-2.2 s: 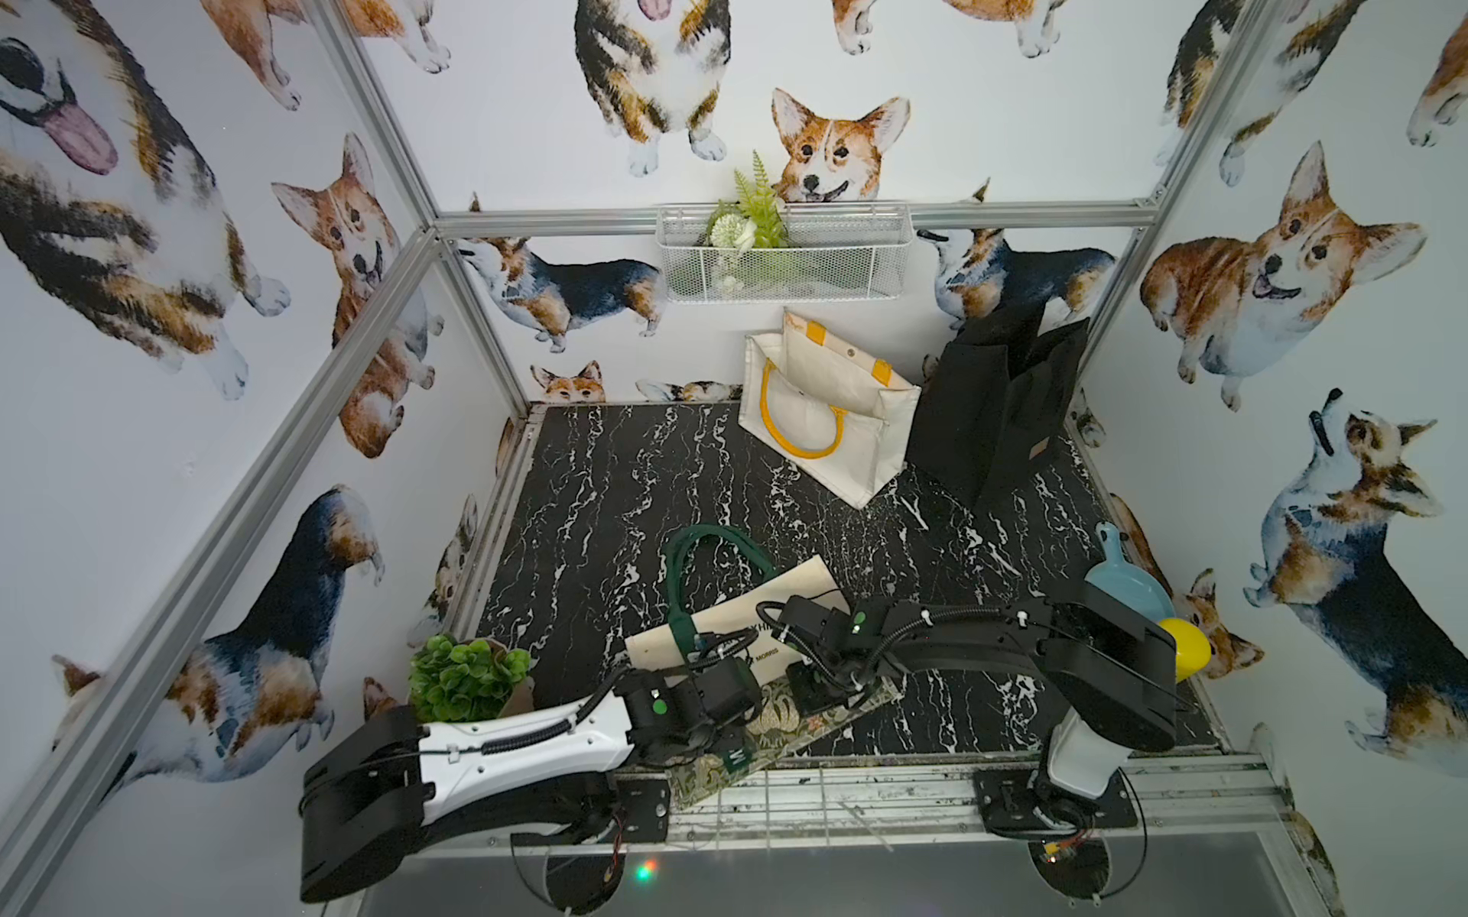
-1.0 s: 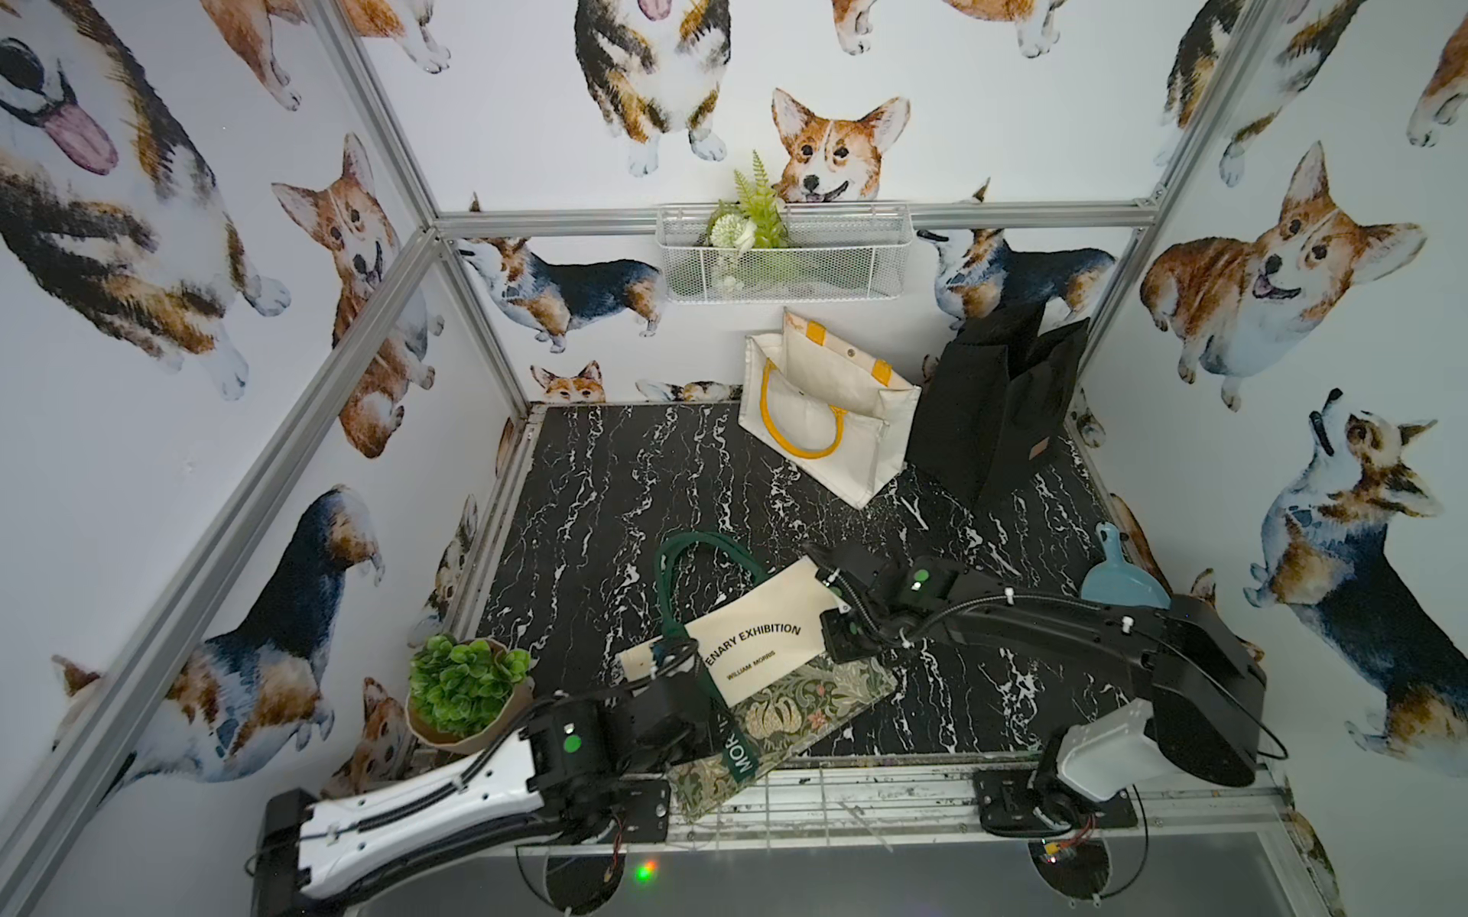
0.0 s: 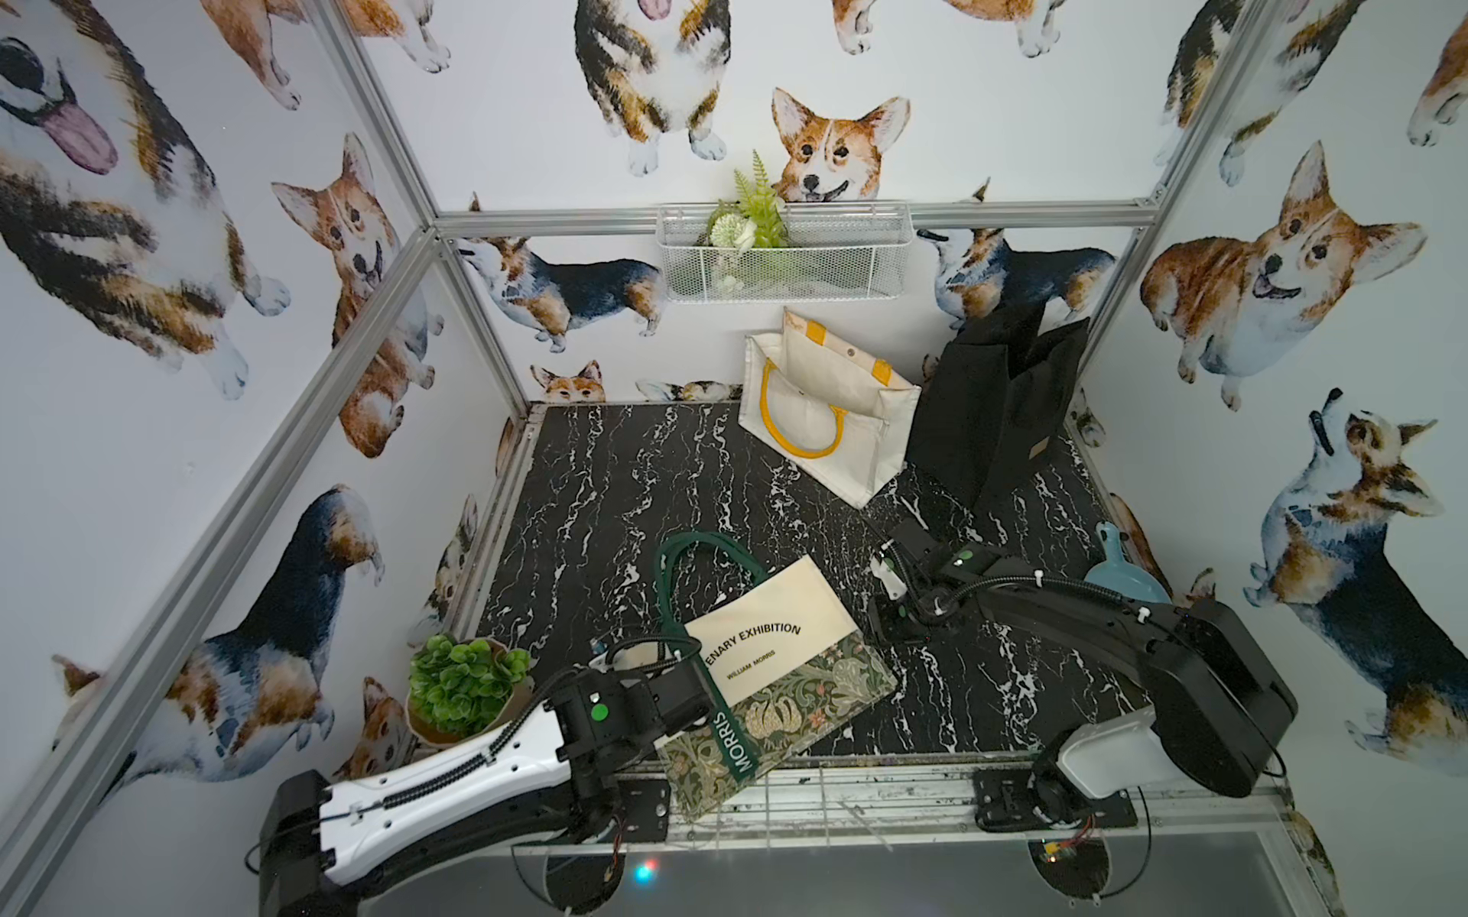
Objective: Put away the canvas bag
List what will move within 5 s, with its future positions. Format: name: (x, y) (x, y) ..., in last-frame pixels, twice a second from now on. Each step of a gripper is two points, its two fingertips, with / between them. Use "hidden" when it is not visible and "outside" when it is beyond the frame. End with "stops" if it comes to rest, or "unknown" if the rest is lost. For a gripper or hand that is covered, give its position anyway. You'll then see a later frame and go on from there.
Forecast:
canvas tote with green handles: (757, 676) (758, 676) (768, 666) (764, 656) (735, 625) (684, 565) (641, 540) (628, 536) stops
robot's left gripper: (627, 717)/(655, 700) (636, 722)/(659, 706) (654, 695)/(671, 682) (654, 674)/(672, 662) (640, 622)/(657, 608) (615, 558)/(628, 545) (603, 508)/(616, 495) (690, 560)/(705, 550) (697, 570)/(711, 561) (688, 589)/(703, 580) (690, 559)/(714, 546)
robot's right gripper: (865, 639)/(890, 638) (867, 643)/(891, 642) (867, 648)/(887, 648) (863, 668)/(883, 669) (821, 639)/(840, 639) (762, 573)/(779, 576) (731, 537)/(746, 540) (802, 598)/(818, 601) (855, 622)/(873, 625) (864, 623)/(883, 627) (872, 626)/(922, 637)

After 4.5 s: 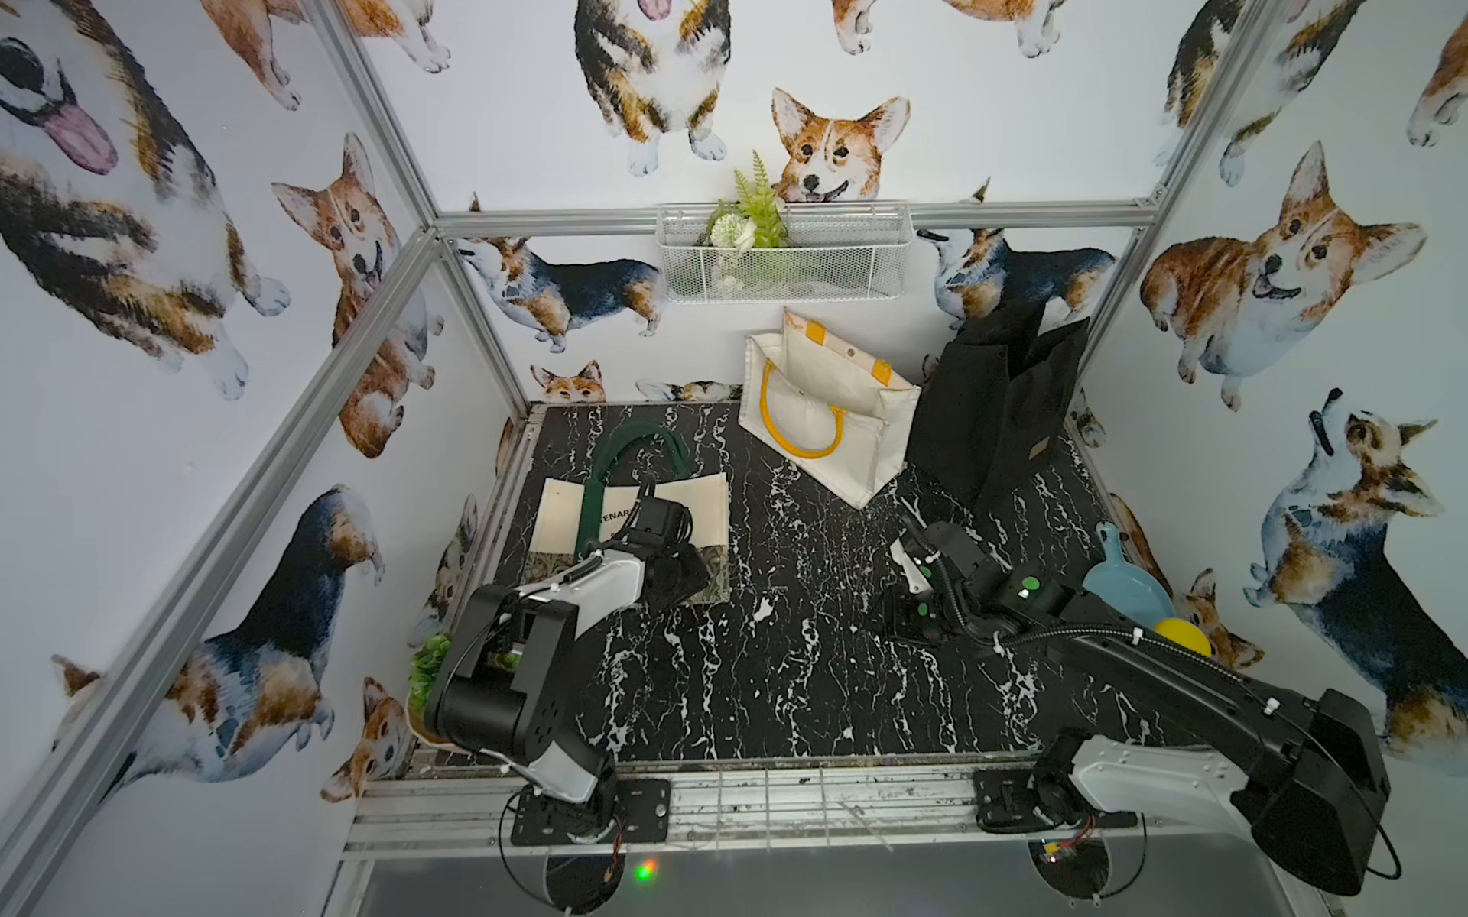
canvas tote with yellow handles: (828, 408) (828, 408) (828, 408) (827, 410) (825, 413) (826, 440) (831, 502) (837, 564) (814, 556) (814, 559) (824, 576)
robot's left gripper: (688, 589)/(703, 580) (690, 559)/(714, 546) (717, 589)/(751, 572) (723, 591)/(756, 570) (726, 587)/(762, 568) (724, 593)/(763, 575) (724, 598)/(760, 578) (719, 610)/(752, 588) stops
robot's right gripper: (864, 623)/(883, 627) (872, 626)/(922, 637) (898, 525)/(944, 540) (867, 461)/(917, 464) (847, 421)/(874, 425) (877, 444)/(879, 444) (908, 567)/(910, 567) (878, 618)/(880, 617) (860, 617)/(861, 616) (866, 621)/(868, 620) (853, 628)/(905, 600)

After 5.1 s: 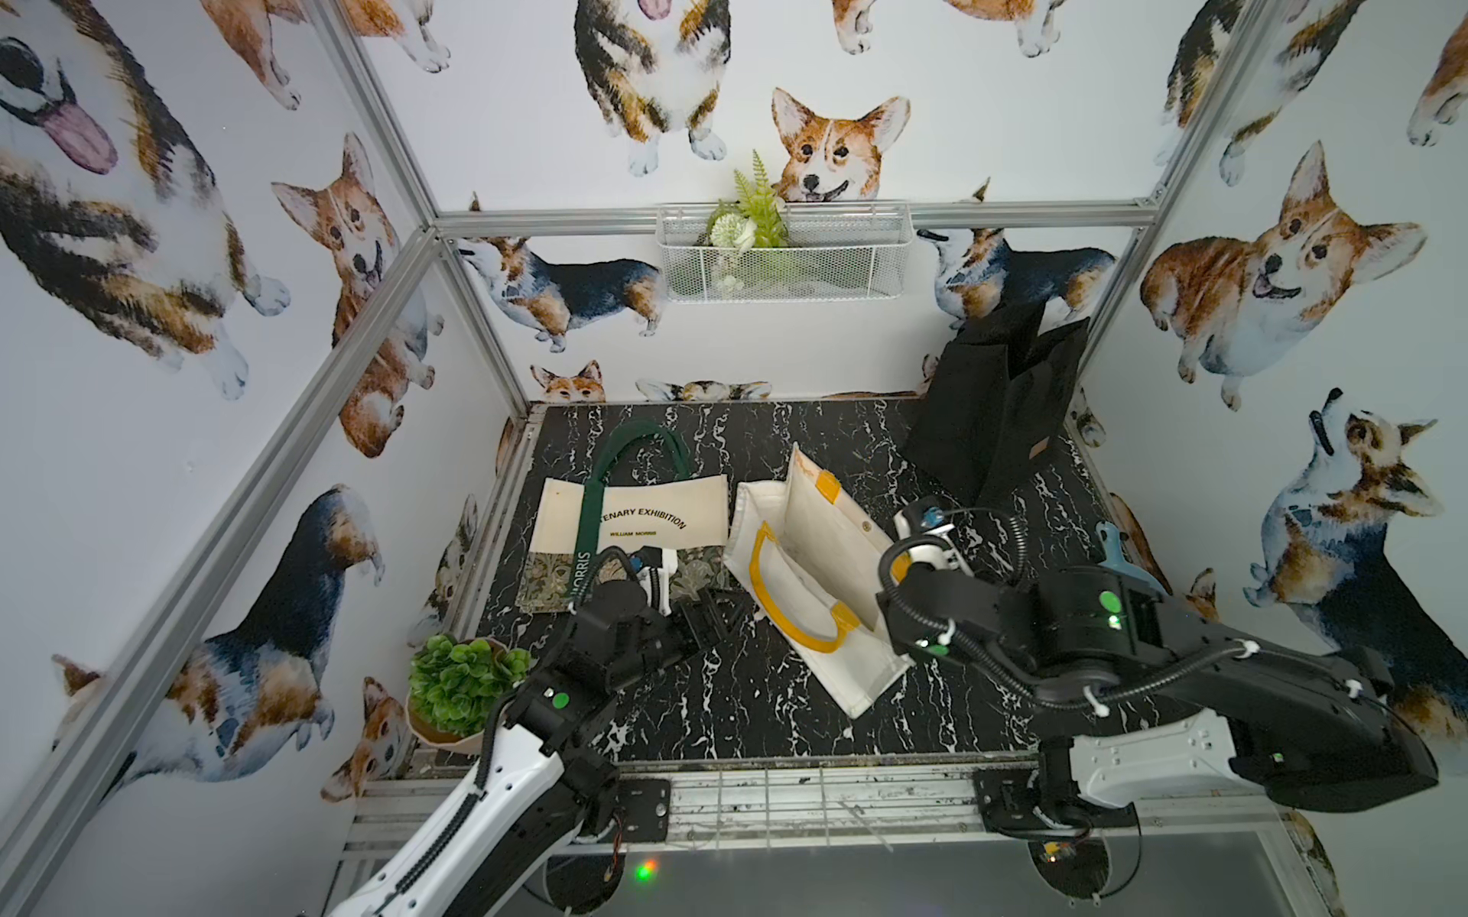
canvas tote with yellow handles: (826, 580) (828, 582) (826, 586) (824, 591) (856, 597) (935, 613) stops
robot's left gripper: (717, 621)/(749, 601) (789, 666)/(790, 666) (808, 642)/(808, 642) (834, 630)/(834, 630) (867, 629)/(868, 629) (895, 623)/(895, 623) (813, 613)/(847, 612) (792, 630)/(818, 642) (835, 639)/(862, 669) (847, 656)/(872, 683) (864, 664)/(871, 671)
robot's right gripper: (882, 600)/(934, 581) (958, 606)/(958, 606) (912, 619)/(912, 619) (872, 653)/(873, 653) (877, 647)/(877, 647) (879, 662)/(879, 662) (880, 658)/(880, 658) (873, 654)/(873, 654) (884, 627)/(884, 627) (889, 630)/(889, 630) (896, 624)/(896, 624)

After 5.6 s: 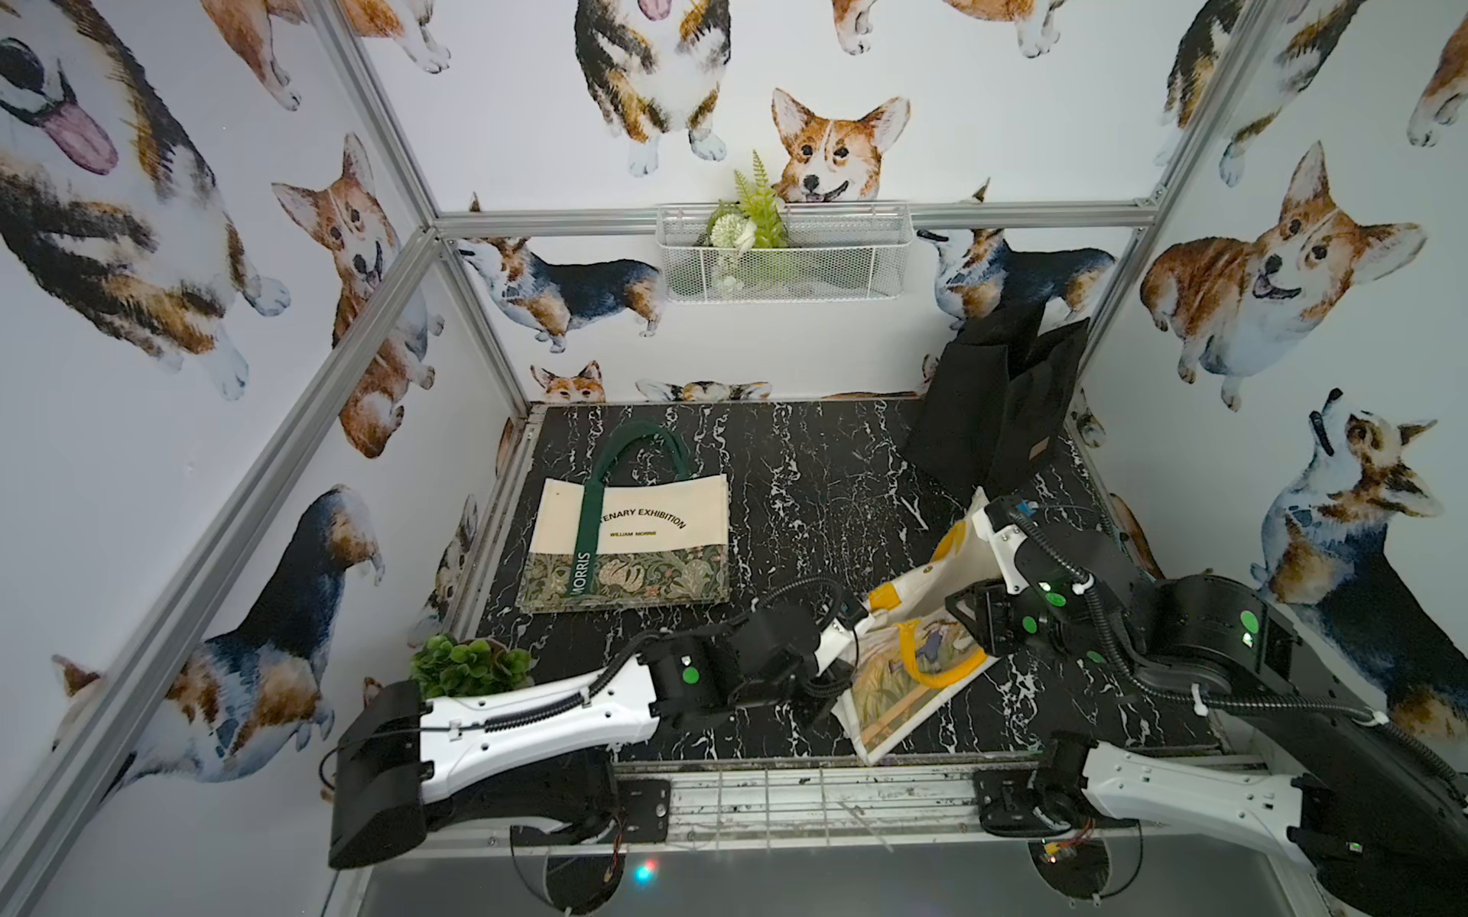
canvas tote with yellow handles: (927, 630) (920, 654) (920, 688) (912, 713) (913, 723) (920, 723) (925, 713) (941, 687) (967, 663) stops
robot's left gripper: (849, 670)/(850, 672) (852, 697)/(853, 699) (849, 712)/(850, 714) (841, 736)/(841, 739) (806, 733)/(805, 737) (826, 727)/(825, 730) (836, 715)/(835, 718) (869, 663)/(865, 687) (889, 634)/(894, 669) (888, 655)/(889, 657) (880, 682)/(880, 684)
robot's right gripper: (945, 603)/(962, 600) (928, 622)/(959, 597) (898, 645)/(922, 604) (875, 667)/(882, 614) (882, 709)/(875, 650) (860, 715)/(855, 661) (874, 701)/(874, 684) (906, 687)/(906, 684) (929, 663)/(930, 660) (934, 650)/(940, 639) (908, 654)/(910, 650)

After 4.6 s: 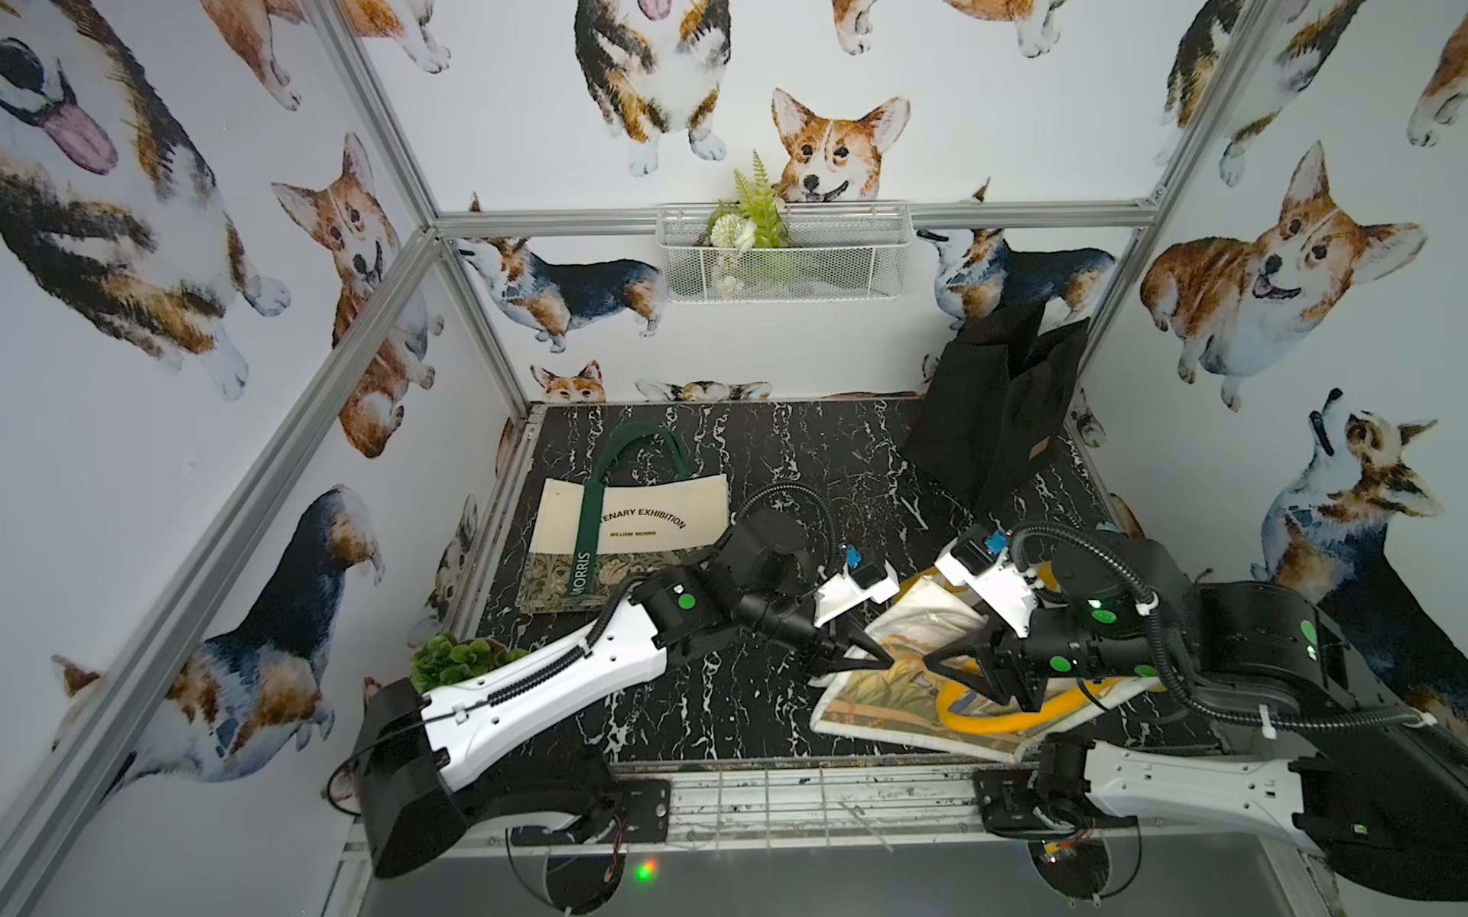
canvas tote with yellow handles: (975, 663) (964, 671) (970, 677) (952, 695) (930, 711) (907, 702) (859, 663) (835, 644) (838, 641) (841, 648) (843, 656)
robot's left gripper: (888, 664)/(888, 666) (878, 678)/(879, 686) (861, 681)/(862, 685) (850, 676)/(853, 700) (889, 668)/(889, 668) (849, 655)/(849, 657) (780, 614)/(780, 615) (765, 615)/(765, 616) (759, 627)/(759, 628) (762, 606)/(762, 607) (746, 665)/(746, 668)
robot's right gripper: (923, 663)/(935, 638) (908, 650)/(909, 646) (935, 604)/(936, 601) (898, 626)/(899, 624) (869, 637)/(870, 635) (842, 676)/(851, 649) (851, 687)/(852, 662) (930, 716)/(931, 692) (1002, 636)/(1028, 595) (960, 689)/(972, 635) (976, 677)/(993, 608)

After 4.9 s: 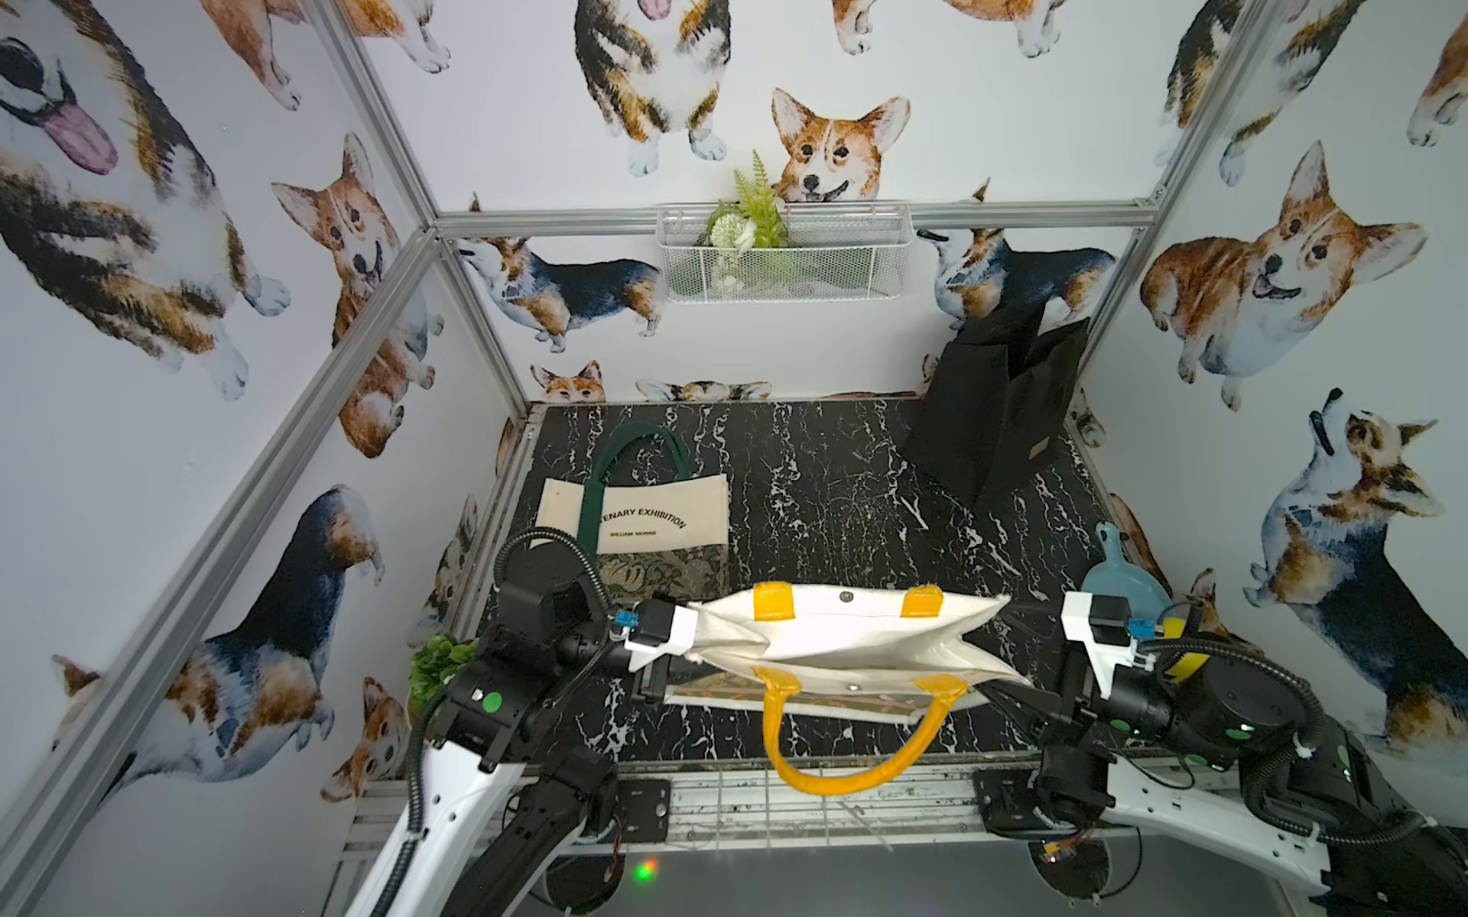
canvas tote with yellow handles: (842, 653) (849, 665) (854, 673) (860, 663) (846, 615) (881, 590) (915, 585) (916, 586) (898, 589) (880, 591) (880, 590)
robot's left gripper: (749, 662)/(748, 664) (745, 674)/(745, 676) (752, 667)/(752, 669) (766, 628)/(766, 630) (762, 533)/(768, 538) (690, 524)/(719, 530) (714, 546)/(740, 553) (815, 599)/(843, 628) (867, 634)/(895, 675) stops
robot's right gripper: (971, 674)/(989, 609) (992, 690)/(1008, 612) (964, 710)/(968, 633) (972, 672)/(972, 670) (941, 617)/(942, 616) (955, 593)/(956, 593) (955, 581)/(956, 582) (939, 615)/(940, 617) (922, 612)/(923, 614) (914, 613)/(914, 615) (909, 603)/(910, 604)

